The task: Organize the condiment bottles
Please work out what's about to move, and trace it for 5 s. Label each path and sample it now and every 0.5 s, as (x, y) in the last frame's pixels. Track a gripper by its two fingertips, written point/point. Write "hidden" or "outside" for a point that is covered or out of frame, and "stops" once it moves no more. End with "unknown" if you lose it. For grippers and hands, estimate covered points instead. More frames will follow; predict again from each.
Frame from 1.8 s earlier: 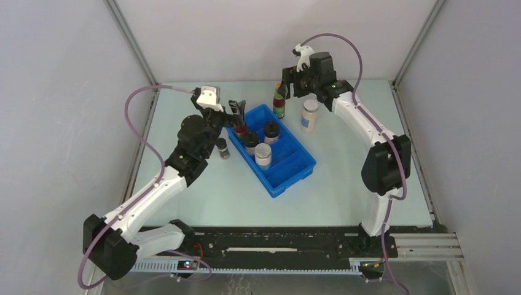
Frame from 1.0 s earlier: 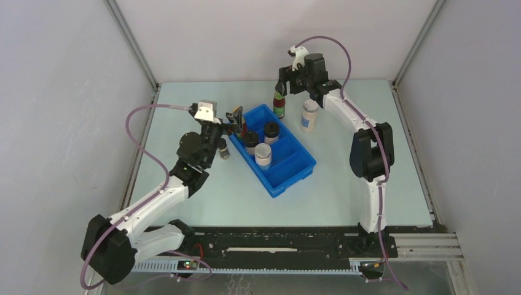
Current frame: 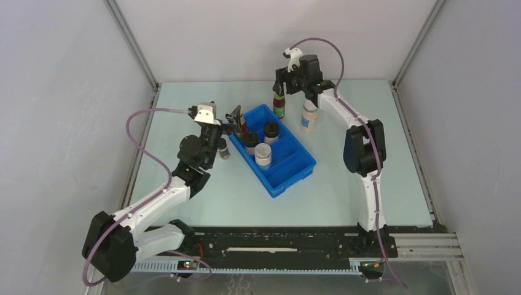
red sauce bottle with yellow cap: (279, 102) (279, 102) (279, 102) (279, 102) (277, 102) (277, 102) (280, 101) (281, 95) (282, 87) (270, 81) (261, 95)
robot's right gripper: (273, 88)/(286, 83) (272, 87)/(282, 83) (272, 92)/(281, 88) (274, 91)/(281, 88) (273, 92)/(280, 88) (273, 91)/(280, 87) (276, 89)/(283, 86) (277, 86)/(285, 82) (277, 76)/(284, 72) (263, 69)/(271, 64) (253, 87)/(261, 81)

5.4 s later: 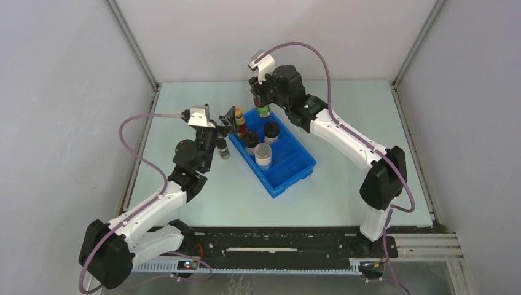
red sauce bottle with yellow cap: (261, 100) (260, 103) (256, 107) (259, 105) (259, 107) (259, 109) (260, 112) stops
robot's left gripper: (209, 104)/(233, 106) (211, 104)/(235, 106) (214, 105)/(237, 107) (214, 105)/(238, 106) (215, 104)/(239, 106) (214, 102)/(238, 103) (215, 101)/(239, 101) (215, 101)/(239, 102) (212, 103)/(236, 103) (199, 104)/(224, 98) (189, 121)/(211, 111)
robot's right gripper: (252, 89)/(259, 83) (251, 91)/(258, 86) (250, 94)/(256, 89) (252, 93)/(259, 88) (253, 94)/(260, 89) (254, 98)/(260, 93) (255, 105)/(262, 100) (253, 106)/(260, 101) (252, 100)/(264, 93) (254, 91)/(267, 83) (266, 81)/(281, 74)

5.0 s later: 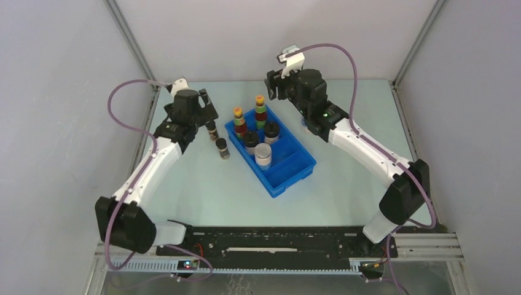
small spice jar with black lid: (212, 130) (212, 130) (212, 130) (212, 130) (212, 130) (212, 130) (212, 130) (212, 130) (209, 126) (205, 117) (211, 119)
robot's left gripper: (189, 119)/(211, 109) (198, 128)/(219, 119) (200, 127)/(219, 118) (201, 128)/(219, 120) (201, 128)/(217, 122) (203, 127)/(217, 121) (205, 128)/(216, 124) (206, 128)/(215, 125) (204, 125)/(212, 122) (200, 115)/(209, 112) (199, 109)/(210, 107)
robot's right gripper: (265, 81)/(281, 73) (268, 90)/(284, 83) (269, 93)/(285, 86) (276, 89)/(292, 82) (278, 92)/(294, 85) (280, 90)/(297, 83) (281, 92)/(297, 85) (281, 93)/(298, 86) (282, 92)/(299, 86) (284, 93)/(301, 87) (294, 87)/(311, 83)

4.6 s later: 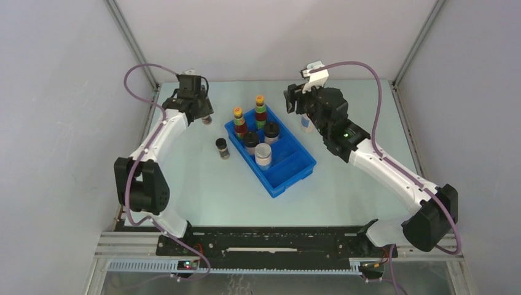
small spice jar with black lid: (204, 115) (213, 120) (222, 124) (237, 132) (255, 152) (270, 166) (277, 168) (280, 169) (278, 171) (275, 174) (274, 176)
robot's left gripper: (199, 113)/(209, 110) (200, 109)/(210, 106) (213, 116)/(224, 115) (229, 129)/(241, 132) (250, 147)/(260, 153) (265, 160)/(274, 168) (271, 164)/(279, 172) (278, 164)/(286, 172) (273, 163)/(281, 170) (272, 166)/(280, 173) (270, 168)/(278, 174)
robot's right gripper: (286, 92)/(302, 86) (297, 85)/(314, 82) (305, 85)/(322, 83) (311, 83)/(328, 83) (315, 83)/(332, 84) (319, 82)/(335, 83) (322, 83)/(338, 84) stops

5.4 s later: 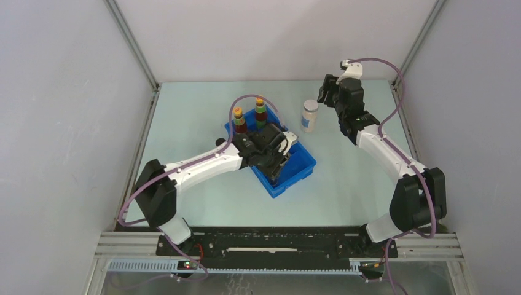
robot's left gripper: (270, 169)/(278, 175) (272, 170)/(280, 176) (272, 172)/(280, 178) (269, 170)/(283, 182) (269, 171)/(282, 182) (280, 162)/(292, 173) (248, 131)/(271, 140) (222, 140)/(247, 139) (219, 144)/(242, 140) stops
robot's right gripper: (322, 89)/(337, 90) (322, 89)/(337, 90) (322, 89)/(337, 91) (322, 89)/(337, 91) (321, 89)/(337, 91) (320, 90)/(336, 91) (309, 92)/(328, 93) (301, 105)/(320, 105) stops

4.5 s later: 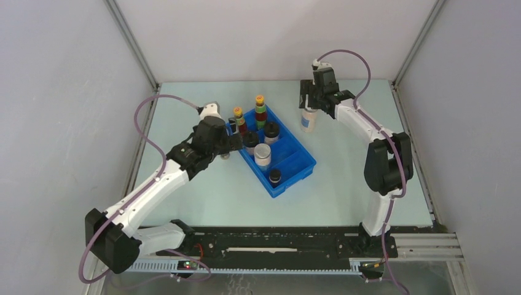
white jar with blue label: (309, 115) (309, 115) (309, 115) (309, 115) (312, 114) (314, 104) (303, 107) (298, 124) (292, 131) (286, 136) (284, 140)
robot's right gripper: (303, 102)/(321, 102) (303, 104)/(321, 104) (306, 105)/(319, 104) (306, 104)/(319, 104) (308, 104)/(321, 104) (309, 94)/(323, 93) (296, 95)/(312, 92) (291, 113)/(306, 109) (282, 122)/(297, 117) (279, 127)/(293, 122) (277, 132)/(290, 127)

